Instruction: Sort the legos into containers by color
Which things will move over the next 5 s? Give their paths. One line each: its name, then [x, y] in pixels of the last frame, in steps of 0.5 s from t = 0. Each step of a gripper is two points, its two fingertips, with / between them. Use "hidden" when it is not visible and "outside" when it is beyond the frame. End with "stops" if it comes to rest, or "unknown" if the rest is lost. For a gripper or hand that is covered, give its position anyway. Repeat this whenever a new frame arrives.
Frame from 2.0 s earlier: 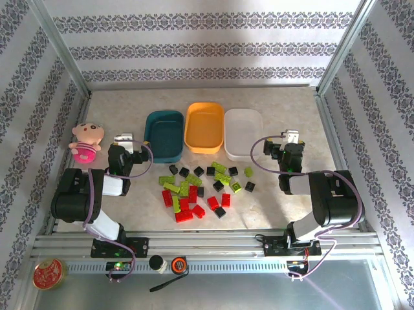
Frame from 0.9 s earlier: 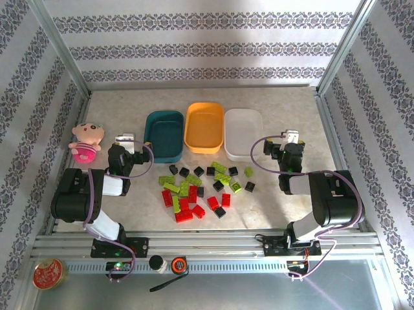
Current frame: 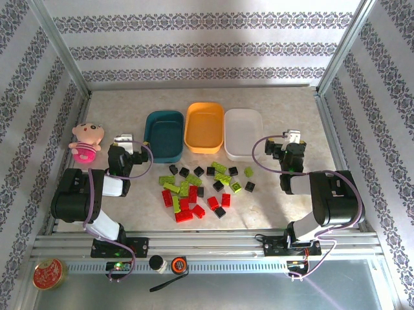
black lego brick: [250, 187] [250, 187] [250, 187] [250, 187] [250, 187] [250, 187] [250, 187] [250, 187] hidden [238, 136] hidden
robot's left gripper: [122, 143]/[144, 143] [107, 141]/[130, 136] [98, 152]/[105, 135] [109, 146]/[110, 131] [111, 135]/[119, 121] [112, 153]/[118, 137] [113, 146]/[120, 131] [132, 140]/[145, 128] [141, 152]/[158, 144] [148, 165]/[164, 159] [152, 176]/[170, 171]
robot's right gripper: [273, 139]/[295, 141] [280, 133]/[303, 137] [309, 139]/[324, 158] [274, 146]/[291, 160] [247, 175]/[267, 181] [245, 184]/[260, 188] [245, 183]/[256, 187] [248, 181]/[254, 183] [240, 130]/[246, 131] [233, 130]/[245, 132] [234, 141]/[251, 144]

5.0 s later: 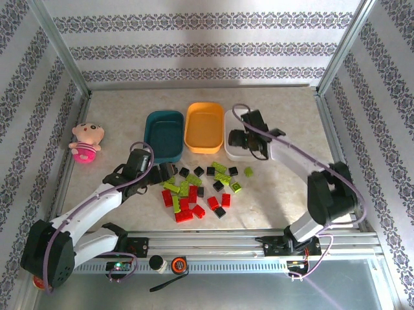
small green lego brick: [248, 172] hidden hidden hidden hidden hidden [196, 130] [196, 130] [196, 130] hidden hidden
robot's left gripper: [152, 175]/[170, 170] [152, 175]/[171, 170] [152, 175]/[172, 170] [149, 173]/[170, 167] [146, 175]/[166, 170] [155, 174]/[171, 170] [163, 168]/[177, 167] [168, 169]/[177, 168] [176, 163]/[180, 162] [230, 135]/[234, 135] [241, 129]/[251, 129]
robot's right gripper: [234, 139]/[250, 141] [243, 171]/[259, 173] [244, 172]/[252, 172] [234, 156]/[239, 156] [203, 131]/[208, 130] [203, 133]/[217, 132] [218, 142]/[233, 143] [225, 145]/[240, 146] [238, 144]/[252, 146] [255, 152]/[270, 156] [249, 167]/[265, 170]

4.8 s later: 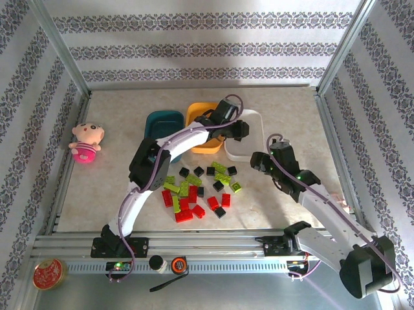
black lego brick: [232, 170] hidden hidden hidden hidden hidden [241, 139] hidden hidden [238, 150] [238, 150]
robot's left gripper: [242, 132]/[247, 132] [233, 126]/[247, 125] [183, 149]/[203, 150] [155, 160]/[177, 160] [154, 162]/[177, 162] [155, 163]/[177, 163] [152, 164]/[175, 163] [152, 165]/[174, 164] [152, 166]/[175, 165] [151, 165]/[174, 164] [148, 168]/[171, 166]
robot's right gripper: [256, 157]/[271, 162] [239, 177]/[254, 178] [228, 172]/[243, 172] [228, 169]/[238, 170] [233, 165]/[239, 165] [240, 130]/[245, 131] [236, 128]/[251, 131] [232, 165]/[249, 164] [230, 190]/[244, 186] [233, 186]/[238, 185] [208, 137]/[214, 136]

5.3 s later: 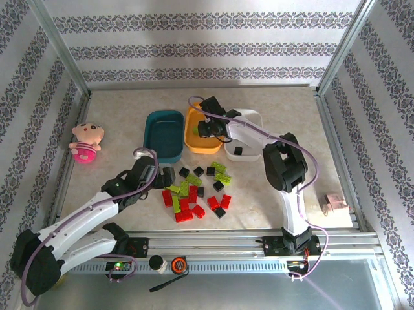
black lego brick: [184, 172] [184, 172] hidden hidden hidden hidden [252, 135] [245, 129] stops
robot's left gripper: [149, 174]/[170, 172] [162, 177]/[181, 177] [175, 169]/[189, 172] [178, 170]/[189, 172] [183, 169]/[189, 170] [225, 132]/[231, 133] [244, 126]/[255, 126] [220, 131]/[236, 131] [165, 155]/[186, 154] [143, 162]/[166, 159] [142, 162]/[164, 159]
robot's right gripper: [203, 131]/[211, 131] [204, 133]/[219, 132] [223, 140]/[237, 141] [224, 138]/[238, 140] [230, 140]/[245, 142] [251, 146]/[266, 151] [251, 159]/[267, 164] [233, 176]/[248, 176] [209, 199]/[220, 194] [207, 204]/[218, 198] [211, 201]/[216, 198]

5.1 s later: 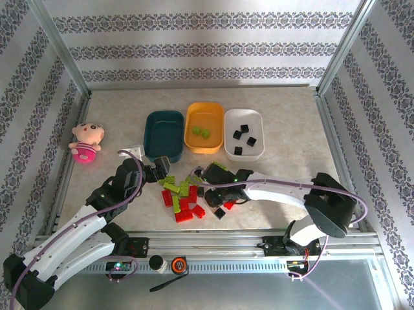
long red lego brick: [167, 198] [167, 198] [167, 198] [167, 198] [167, 198] [167, 198] [167, 187] [167, 165] [167, 143] [170, 137] [173, 135]
robot's left gripper: [141, 162]/[164, 159] [136, 166]/[159, 162] [139, 172]/[161, 168] [150, 181]/[169, 179] [161, 196]/[174, 195] [162, 196]/[174, 194] [162, 196]/[172, 195] [161, 194]/[168, 193] [163, 143]/[169, 142] [167, 130]/[177, 128] [163, 137]/[182, 131]
robot's right gripper: [210, 199]/[216, 196] [177, 140]/[183, 138] [159, 130]/[171, 128] [175, 136]/[189, 133] [198, 156]/[213, 153] [204, 154]/[218, 152] [207, 155]/[221, 153] [211, 155]/[225, 154] [214, 156]/[229, 156] [222, 167]/[237, 167] [228, 180]/[244, 179]

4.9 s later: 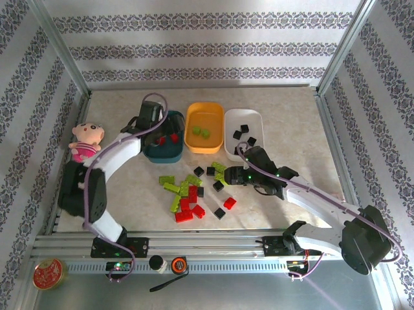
red lego brick: [230, 203] [230, 203] [230, 203] hidden hidden hidden hidden [156, 152] stops
robot's left gripper: [164, 129]/[180, 124] [161, 162]/[178, 157] [160, 169]/[177, 163] [160, 169]/[177, 163] [160, 170]/[177, 164] [157, 170]/[174, 163] [142, 170]/[161, 163] [144, 176]/[163, 169] [169, 183]/[186, 183] [189, 195]/[200, 200] [183, 188]/[195, 192]
robot's right gripper: [227, 175]/[242, 174] [224, 199]/[241, 195] [221, 205]/[237, 200] [227, 203]/[242, 199] [230, 205]/[240, 201] [222, 190]/[232, 187] [177, 142]/[185, 140] [161, 134]/[175, 132] [190, 139]/[204, 139] [212, 153]/[227, 154] [215, 153]/[230, 153]

